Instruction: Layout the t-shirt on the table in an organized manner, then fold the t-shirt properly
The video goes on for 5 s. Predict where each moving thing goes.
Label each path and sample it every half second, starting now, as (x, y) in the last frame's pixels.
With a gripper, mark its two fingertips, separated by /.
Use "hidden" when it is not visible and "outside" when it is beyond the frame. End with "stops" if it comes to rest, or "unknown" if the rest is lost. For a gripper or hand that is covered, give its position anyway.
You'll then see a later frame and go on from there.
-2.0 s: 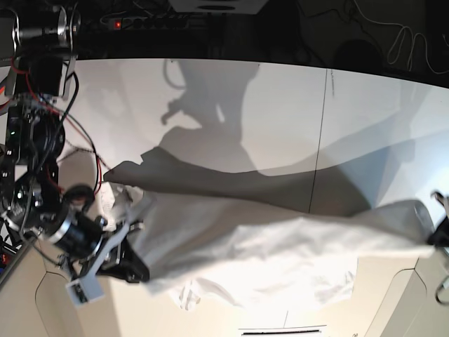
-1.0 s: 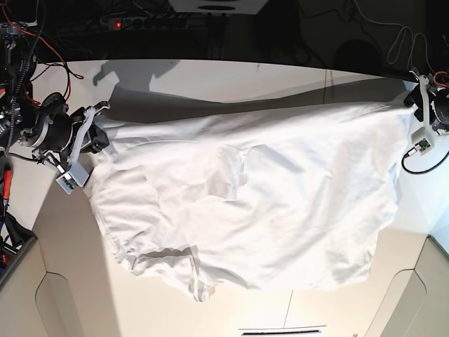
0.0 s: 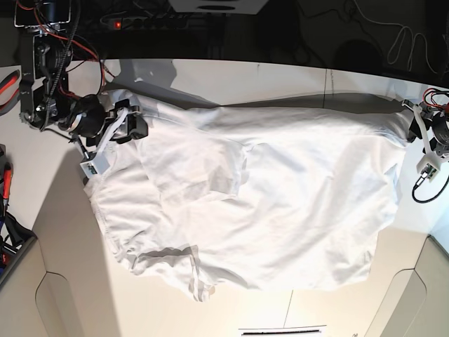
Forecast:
white t-shirt: (244, 194) (250, 190) (243, 185) (243, 185) (243, 185) (243, 184) (243, 184) (237, 193) (229, 204) (226, 207) (224, 206)
robot's left gripper: (425, 150)/(410, 138) (441, 164)/(425, 154) (409, 120)/(396, 109) (421, 87)/(407, 77) (404, 88)/(390, 83) (377, 70)/(366, 70) (371, 73)/(370, 73) (406, 112)/(405, 112) (413, 155)/(412, 155) (405, 171)/(404, 171) (397, 161)/(396, 161)
robot's right gripper: (142, 138)/(128, 141) (120, 160)/(118, 160) (89, 163)/(88, 164) (90, 164)/(88, 164) (90, 164)/(88, 164) (90, 164)/(88, 164) (90, 164)/(88, 164) (90, 164)/(89, 164) (83, 188)/(81, 189) (77, 189)/(75, 189) (76, 191)/(74, 191)

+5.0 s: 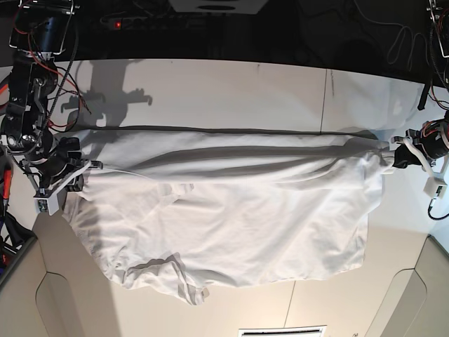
white t-shirt: (224, 206) (223, 209) (220, 207) (220, 207) (219, 209) (219, 210) (218, 211) (218, 210) (227, 196) (239, 174) (246, 162)
robot's left gripper: (397, 161)/(396, 161) (403, 167)/(402, 167) (418, 197)/(404, 197) (358, 175)/(357, 175) (350, 180)/(350, 179) (388, 188)/(388, 188) (347, 199)/(347, 199) (346, 160)/(346, 160) (370, 137)/(369, 136) (378, 102)/(377, 101) (385, 85)/(385, 85)
robot's right gripper: (76, 191)/(74, 191) (78, 205)/(76, 205) (80, 220)/(66, 218) (115, 209)/(115, 209) (114, 177)/(114, 177) (106, 180)/(106, 180) (95, 217)/(95, 217) (89, 179)/(89, 179) (96, 135)/(96, 135) (94, 109)/(94, 109) (95, 101)/(95, 101)

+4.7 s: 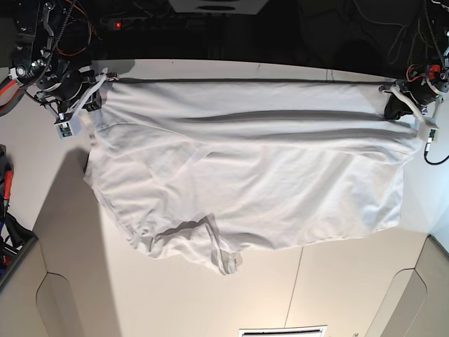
white t-shirt: (244, 166) (247, 159) (249, 152) (250, 151) (250, 151) (248, 152) (248, 152) (248, 152) (246, 153) (246, 156) (242, 152)
robot's left gripper: (383, 92)/(382, 91) (388, 85)/(388, 85) (436, 159)/(425, 156) (438, 166)/(426, 163) (442, 166)/(429, 164) (427, 206)/(418, 215) (424, 181)/(411, 187) (396, 198)/(383, 205) (389, 214)/(388, 214) (409, 206)/(409, 207) (421, 206)/(420, 207)
robot's right gripper: (94, 108)/(94, 108) (97, 94)/(97, 94) (57, 157)/(57, 157) (87, 242)/(72, 236) (139, 217)/(138, 217) (131, 221)/(129, 220) (132, 220)/(131, 220) (132, 220)/(131, 220) (132, 223)/(131, 223) (126, 218)/(125, 218) (118, 220)/(117, 220)

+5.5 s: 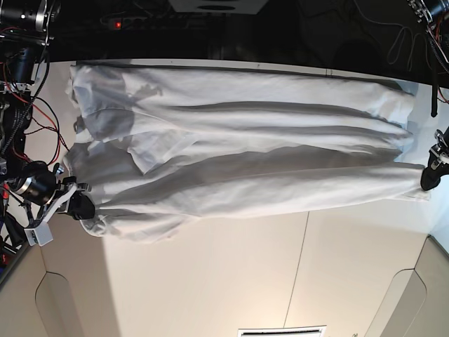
white t-shirt: (232, 145) (231, 135) (230, 128) (228, 123) (224, 118) (222, 116) (220, 115) stops
robot's left gripper: (428, 183)/(427, 183) (428, 170)/(428, 170) (431, 155)/(430, 155) (430, 154)/(429, 154) (424, 146)/(423, 146) (417, 135)/(416, 135) (424, 137)/(419, 140) (424, 142)/(420, 144) (424, 143)/(420, 146) stops
robot's right gripper: (88, 217)/(86, 217) (90, 179)/(88, 179) (83, 164)/(82, 164) (76, 156)/(75, 156) (62, 130)/(61, 130) (65, 113)/(64, 112) (61, 135)/(50, 132) (33, 174)/(20, 173) (118, 195)/(100, 193) (129, 200)/(128, 200) (146, 161)/(145, 161)

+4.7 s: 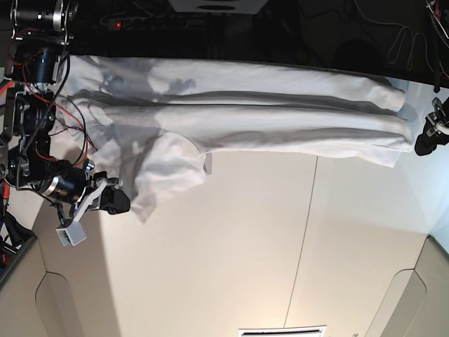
white t-shirt: (219, 114) (222, 110) (222, 110) (222, 110) (222, 110) (222, 110) (222, 110) (222, 111) (214, 112) (205, 114) (187, 114)
robot's left gripper: (425, 146)/(420, 148) (425, 146)/(421, 149) (425, 146)/(421, 149) (425, 147)/(421, 149) (430, 155)/(426, 158) (432, 155)/(428, 158) (423, 125)/(412, 135) (398, 120)/(391, 132) (377, 124)/(376, 125) (374, 144)/(373, 145) (286, 135)/(285, 135)
robot's right gripper: (122, 211)/(122, 211) (159, 128)/(158, 128) (174, 82)/(173, 82) (165, 75)/(165, 76) (189, 65)/(180, 73) (192, 130)/(192, 130) (209, 85)/(209, 85) stops

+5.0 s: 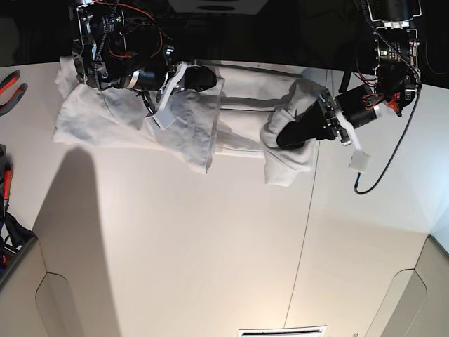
white t-shirt: (187, 114) (175, 114) (175, 114) (175, 115) (175, 117) (174, 119) (174, 120) (171, 118) stops
robot's left gripper: (286, 135)/(285, 135) (258, 143)/(257, 143) (259, 145)/(257, 145) (259, 146)/(257, 146) (234, 136)/(232, 136) (224, 143)/(217, 141) (226, 152)/(214, 145) (203, 131)/(190, 120) (192, 143)/(180, 131) (223, 147)/(223, 147) (229, 126)/(228, 126)
robot's right gripper: (209, 87)/(209, 88) (209, 87)/(209, 88) (203, 123)/(203, 123) (152, 109)/(151, 109) (147, 112)/(147, 112) (149, 111)/(148, 111) (149, 111)/(148, 111) (149, 111)/(148, 111) (149, 111)/(149, 111) (153, 124)/(153, 124) (85, 155)/(85, 155)

